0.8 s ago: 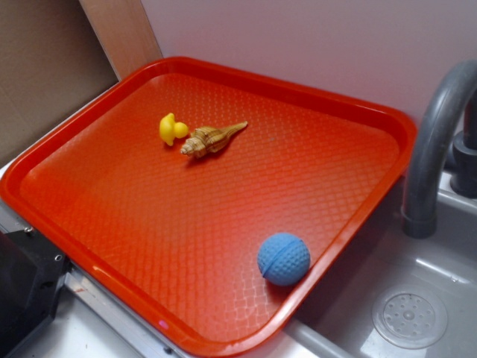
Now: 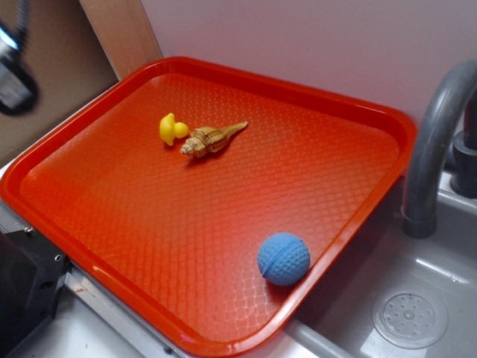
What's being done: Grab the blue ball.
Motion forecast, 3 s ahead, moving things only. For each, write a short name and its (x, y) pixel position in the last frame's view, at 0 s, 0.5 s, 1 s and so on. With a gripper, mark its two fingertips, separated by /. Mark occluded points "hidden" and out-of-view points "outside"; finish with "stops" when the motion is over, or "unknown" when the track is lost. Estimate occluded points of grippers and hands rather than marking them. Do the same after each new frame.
blue ball: (284, 259) (284, 259) (284, 259) (284, 259) (281, 266) (269, 260) (198, 185)
robot gripper: (22, 108)/(19, 37) (50, 139)/(57, 70) (77, 170)/(95, 102) (220, 249)/(219, 180) (259, 294)/(265, 228) (260, 299)/(269, 240) (195, 222)/(199, 170)

